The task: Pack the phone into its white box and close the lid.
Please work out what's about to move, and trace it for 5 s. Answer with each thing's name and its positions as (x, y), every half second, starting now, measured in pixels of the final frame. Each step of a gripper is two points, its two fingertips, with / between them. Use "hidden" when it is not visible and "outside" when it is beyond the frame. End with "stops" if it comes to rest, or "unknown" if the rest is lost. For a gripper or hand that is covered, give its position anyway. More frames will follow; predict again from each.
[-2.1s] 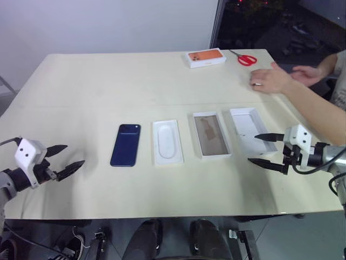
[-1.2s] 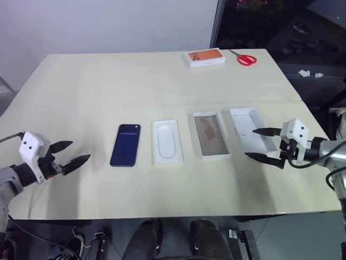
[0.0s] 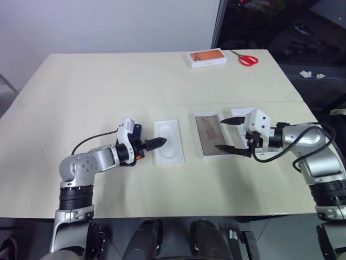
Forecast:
white insert tray: (168, 141) (172, 141) (171, 138) (164, 131) (160, 121) (163, 121) (177, 133) (183, 141) (182, 143) (182, 144) (181, 146)
white box base with brown interior: (211, 135) (216, 136) (214, 136) (207, 138) (197, 141) (184, 147) (184, 147) stops
left gripper: (164, 142)/(167, 140) (167, 144)/(170, 142) (161, 143)/(163, 142) (154, 137)/(156, 136) (149, 128)/(151, 126) (152, 127)/(154, 126) (165, 138)/(167, 137) (163, 141)/(167, 140) (150, 136)/(156, 135) (130, 132)/(142, 136) (127, 131)/(140, 136)
right gripper: (220, 122)/(215, 146) (219, 121)/(214, 146) (216, 131)/(212, 155) (207, 146)/(205, 163) (195, 160)/(193, 166) (179, 162)/(180, 178) (208, 147)/(207, 166) (210, 139)/(208, 153) (194, 131)/(193, 137) (183, 132)/(183, 135) (176, 150)/(176, 152)

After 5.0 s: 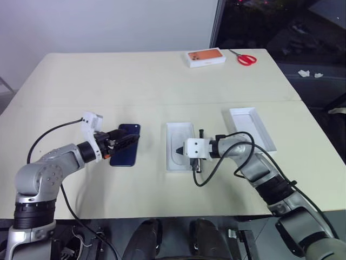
dark blue phone: (126, 145) (126, 145) (127, 145) (130, 146) (133, 145) (130, 146) (129, 147) (129, 146) (131, 144) (132, 144) (134, 142)
left gripper: (127, 131)/(140, 136) (115, 136)/(123, 138) (107, 142)/(110, 140) (121, 146)/(126, 143) (132, 146)/(138, 143) (136, 149)/(140, 146) (134, 149)/(137, 148) (134, 150)/(137, 148) (136, 148)/(138, 147) (137, 147)/(140, 146) (139, 146)/(142, 145)
right gripper: (176, 150)/(176, 152) (158, 145)/(158, 146) (141, 140)/(141, 141) (140, 142)/(140, 144) (142, 142)/(142, 145) (142, 143)/(142, 145) (151, 144)/(152, 153) (168, 146)/(169, 166) (179, 156)/(182, 181) (180, 161)/(182, 176) (180, 164)/(181, 172)

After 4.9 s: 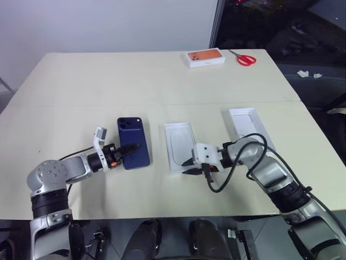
dark blue phone: (134, 143) (137, 139) (142, 135) (151, 136) (155, 137) (157, 139) (158, 141) (165, 142) (180, 142) (196, 143) (202, 142)
white insert tray: (181, 146) (172, 143) (162, 140) (160, 141) (158, 141) (157, 141) (158, 141) (165, 142) (180, 142) (196, 143) (202, 142)
white box base with brown interior: (181, 147) (172, 144) (162, 141) (160, 142) (158, 142) (157, 142) (158, 142) (165, 143) (180, 143) (196, 144) (202, 144)
white box lid with blue phone picture: (252, 132) (252, 132) (252, 132) (252, 132) (252, 132) (252, 132) (252, 132) (255, 133) (261, 136) (268, 140) (263, 136)
left gripper: (139, 147)/(142, 145) (142, 143)/(145, 142) (146, 140)/(149, 138) (156, 138)/(159, 136) (161, 137)/(163, 135) (156, 136)/(160, 133) (140, 135)/(143, 133) (137, 138)/(139, 137) (159, 140)/(160, 140) (181, 142)/(182, 144) (185, 142)/(187, 143)
right gripper: (181, 165)/(182, 173) (178, 153)/(177, 167) (175, 138)/(174, 161) (191, 128)/(187, 149) (189, 127)/(185, 147) (186, 126)/(182, 147) (183, 127)/(179, 146) (185, 131)/(181, 144) (197, 135)/(196, 143) (210, 139)/(210, 141) (216, 140)/(216, 142)

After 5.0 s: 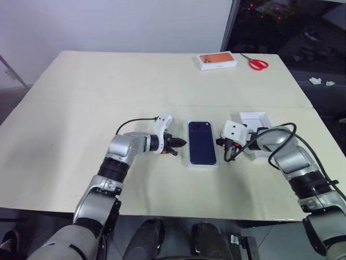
dark blue phone: (202, 142) (194, 141) stops
white insert tray: (202, 142) (194, 141) stops
white box base with brown interior: (202, 144) (195, 142) stops
white box lid with blue phone picture: (263, 136) (254, 132) (255, 132) (256, 132) (253, 130) (208, 109) (160, 113) (164, 120) (171, 131) (182, 138) (187, 143)
left gripper: (185, 142)/(187, 143) (151, 127)/(155, 129) (141, 124)/(151, 136) (141, 127)/(152, 146) (140, 126)/(152, 144) (137, 118)/(150, 136) (127, 110)/(141, 123) (141, 117)/(150, 127) (159, 124)/(164, 129) (180, 131)/(182, 132) (157, 140)/(159, 141)
right gripper: (216, 140)/(216, 142) (230, 124)/(222, 143) (238, 130)/(226, 140) (240, 142)/(228, 145) (237, 136)/(234, 136) (200, 118)/(197, 117) (159, 121)/(156, 119) (166, 121)/(163, 118) (177, 123)/(174, 120) (202, 119)/(198, 116) (204, 126)/(203, 127)

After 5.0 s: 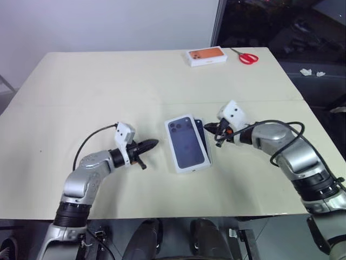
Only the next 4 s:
white box lid with blue phone picture: (187, 143) (189, 142) (194, 140) (197, 138) (196, 139) (196, 139) (197, 139) (197, 140) (195, 141)
left gripper: (157, 140)/(159, 141) (172, 147)/(173, 148) (176, 143)/(177, 144) (179, 139)/(180, 140) (178, 139)/(179, 140) (177, 138)/(178, 139) (175, 130)/(177, 131) (179, 124)/(181, 126) (166, 135)/(171, 141)
right gripper: (204, 126)/(203, 127) (203, 131)/(202, 132) (207, 131)/(207, 133) (211, 132)/(211, 134) (210, 133)/(210, 135) (211, 134)/(210, 136) (211, 124)/(210, 126) (204, 117)/(202, 120) (203, 134)/(199, 142)

